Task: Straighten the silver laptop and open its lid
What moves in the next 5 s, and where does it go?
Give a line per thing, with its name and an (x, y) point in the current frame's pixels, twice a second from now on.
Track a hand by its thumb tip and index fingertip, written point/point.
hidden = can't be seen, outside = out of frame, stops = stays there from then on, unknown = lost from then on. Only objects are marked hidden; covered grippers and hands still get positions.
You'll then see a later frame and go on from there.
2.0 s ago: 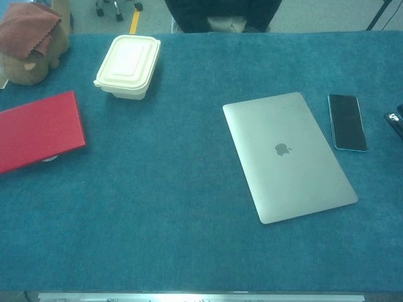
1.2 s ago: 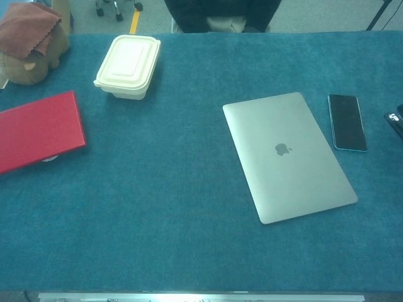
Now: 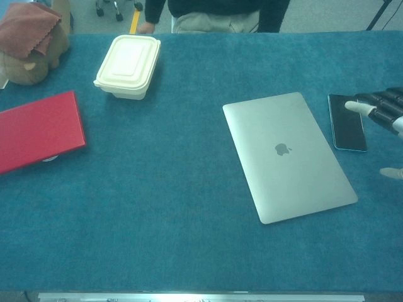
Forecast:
silver laptop: (286, 155) (286, 155) (286, 155) (286, 155) (282, 154) (264, 145) (240, 134) (223, 124) (209, 118) (203, 116) (203, 116)
right robot hand: (381, 171)/(346, 104) (375, 184)/(336, 124) (366, 192)/(324, 137) (359, 193)/(317, 140) (350, 195)/(304, 143) (321, 191)/(278, 140) (285, 179)/(245, 127) (255, 169)/(216, 116) (225, 161)/(185, 108) (201, 145)/(162, 94) (200, 100)/(175, 61)
human hand on the left: (145, 35)/(137, 34) outside outside outside outside (161, 14)/(171, 6) outside outside outside outside (213, 0)/(221, 2)
human hand on the right: outside (258, 39)/(263, 45) (254, 40)/(259, 46) (253, 39)/(258, 45) (253, 38)/(258, 45) (249, 34)/(254, 40) outside outside outside outside outside

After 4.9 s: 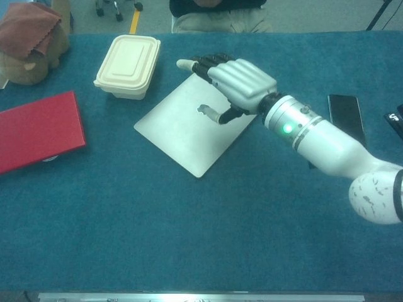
silver laptop: (203, 116) (203, 116) (203, 116) (203, 116) (203, 116) (203, 116) (204, 117) (208, 121) (219, 130) stops
right robot hand: (200, 108)/(178, 63) (200, 70)/(167, 52) (192, 73)/(166, 57) (192, 76)/(171, 62) (188, 80)/(168, 65) (187, 84)/(168, 69) (189, 85)/(170, 70) (194, 85)/(175, 70) (206, 84)/(187, 69) (220, 79)/(200, 62) (222, 79)/(203, 64)
human hand on the left: (213, 0)/(220, 1) (215, 2)/(224, 3) (207, 1)/(214, 2) (191, 2)/(198, 4) (178, 9)/(188, 13) (174, 14)/(185, 19) (170, 6)/(178, 9) outside outside (160, 16)/(166, 22) (151, 10)/(159, 16)
human hand on the right: outside (207, 0)/(201, 1) outside outside (196, 0)/(195, 3) outside outside outside outside (192, 0)/(186, 3) (199, 0)/(193, 6)

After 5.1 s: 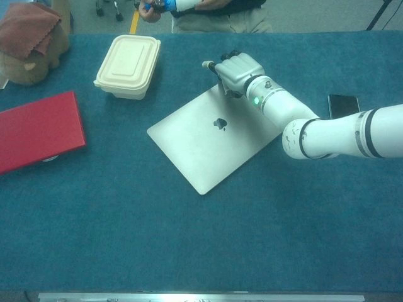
silver laptop: (220, 131) (224, 135) stops
right robot hand: (222, 80)/(203, 64) (232, 84)/(212, 67) (249, 84)/(226, 66) (264, 48)/(239, 20) (276, 46)/(255, 0) (290, 35)/(277, 0) (302, 26)/(288, 0) (310, 22)/(296, 0) (315, 16)/(302, 0) (322, 13)/(308, 0) (326, 9)/(313, 0)
left robot hand: outside outside outside outside (0, 196)/(23, 118) (64, 209)/(106, 138) (120, 216)/(166, 152) (164, 215)/(205, 154) (199, 207)/(234, 145) (216, 205)/(246, 147) (217, 201)/(245, 145)
human hand on the left: (149, 9)/(157, 15) (157, 19)/(166, 27) (173, 26)/(172, 32) (179, 28)/(171, 34) (114, 8)/(122, 6) (105, 13)/(113, 18) (136, 34)/(130, 31) outside outside outside outside
human hand on the right: (200, 0)/(195, 7) (253, 36)/(257, 42) outside outside outside outside outside outside outside (240, 39)/(246, 45) (240, 39)/(246, 45)

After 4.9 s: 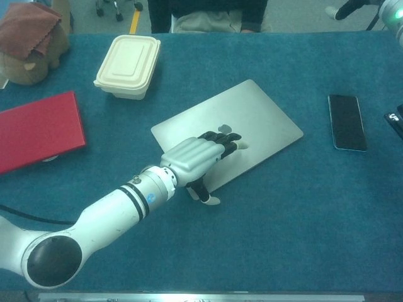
silver laptop: (225, 137) (225, 137) (223, 133) (221, 126) (220, 122) stops
right robot hand: (326, 9)/(313, 0) (324, 9)/(311, 0) (321, 10)/(306, 0) (317, 9)/(300, 0) (312, 11)/(293, 0) (305, 18)/(281, 0) (302, 53)/(271, 1) (301, 87)/(261, 32) (299, 111)/(256, 67) (294, 125)/(250, 88) (287, 129)/(240, 95)
left robot hand: (219, 201)/(247, 145) (208, 198)/(234, 143) (193, 191)/(220, 137) (178, 175)/(205, 122) (169, 164)/(195, 111) (142, 151)/(168, 94) (94, 130)/(112, 62) (54, 121)/(65, 43) (40, 124)/(48, 44) (32, 126)/(38, 46) (28, 125)/(33, 45)

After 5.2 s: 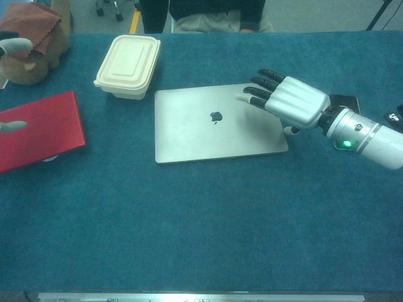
silver laptop: (218, 122) (200, 120) (190, 119) (188, 118) (188, 118) (188, 118) (188, 118) (186, 116) (180, 114) (178, 110) (180, 109)
cream lidded food container: (128, 67) (123, 66) (118, 65) (117, 65) (117, 65) (117, 65) (117, 65) (115, 64) (112, 62) stops
right robot hand: (284, 130)/(236, 96) (265, 131)/(217, 96) (251, 132)/(203, 91) (238, 139)/(192, 89) (215, 160)/(171, 107) (198, 163)/(156, 115) (186, 158)/(145, 113) (179, 153)/(139, 114) (167, 137)/(130, 107) (164, 119)/(126, 90) (166, 109)/(129, 81)
left robot hand: (26, 125)/(31, 44) (17, 120)/(19, 38) (10, 119)/(11, 36) (8, 123)/(13, 38) (9, 128)/(23, 43) (3, 128)/(15, 43) (0, 125)/(4, 39) outside outside outside (13, 185)/(56, 125)

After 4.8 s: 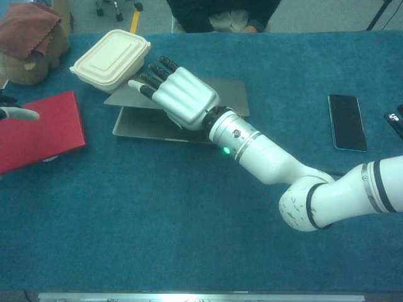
silver laptop: (179, 109) (180, 109) (180, 110) (183, 110) (184, 108) (185, 108) (187, 103) (188, 94) (188, 81) (188, 77) (188, 77)
right robot hand: (166, 111)/(129, 83) (167, 106)/(129, 77) (166, 104)/(127, 74) (169, 94)/(132, 64) (175, 84)/(140, 53) (177, 80)/(142, 46) (183, 69)/(147, 33) (195, 48)/(160, 14) (213, 19)/(182, 0) (225, 4)/(195, 0) (222, 4)/(192, 0)
left robot hand: (1, 178)/(38, 116) (31, 196)/(83, 139) (63, 198)/(118, 147) (79, 194)/(133, 147) (92, 190)/(142, 143) (104, 187)/(151, 142) (106, 189)/(152, 146) (107, 191)/(152, 149) (108, 191)/(153, 149) (107, 190)/(152, 148) (106, 189)/(150, 147)

